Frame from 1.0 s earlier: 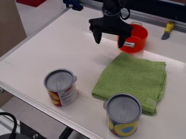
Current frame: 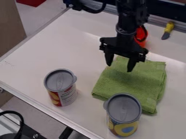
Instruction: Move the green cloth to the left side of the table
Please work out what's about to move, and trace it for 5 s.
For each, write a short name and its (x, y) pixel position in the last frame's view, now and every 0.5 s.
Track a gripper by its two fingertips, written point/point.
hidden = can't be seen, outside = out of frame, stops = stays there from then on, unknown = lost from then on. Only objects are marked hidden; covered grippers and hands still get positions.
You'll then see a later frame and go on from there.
green cloth: (133, 82) (131, 82) (130, 82) (127, 80) (117, 73) (104, 67) (89, 61) (76, 56) (66, 51) (56, 50) (51, 49)
black gripper: (109, 66)/(129, 72) (115, 71)/(129, 75) (120, 77)/(128, 79) (123, 80)/(125, 81) (112, 74)/(115, 74) (100, 66)/(102, 67) (86, 60)/(88, 61) (71, 54)/(74, 55) (62, 49)/(64, 50) (51, 47)/(53, 48) (45, 46)/(48, 47)

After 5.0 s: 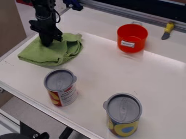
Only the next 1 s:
black gripper: (45, 46)/(48, 47) (48, 36)/(50, 37) (52, 37)/(55, 38)

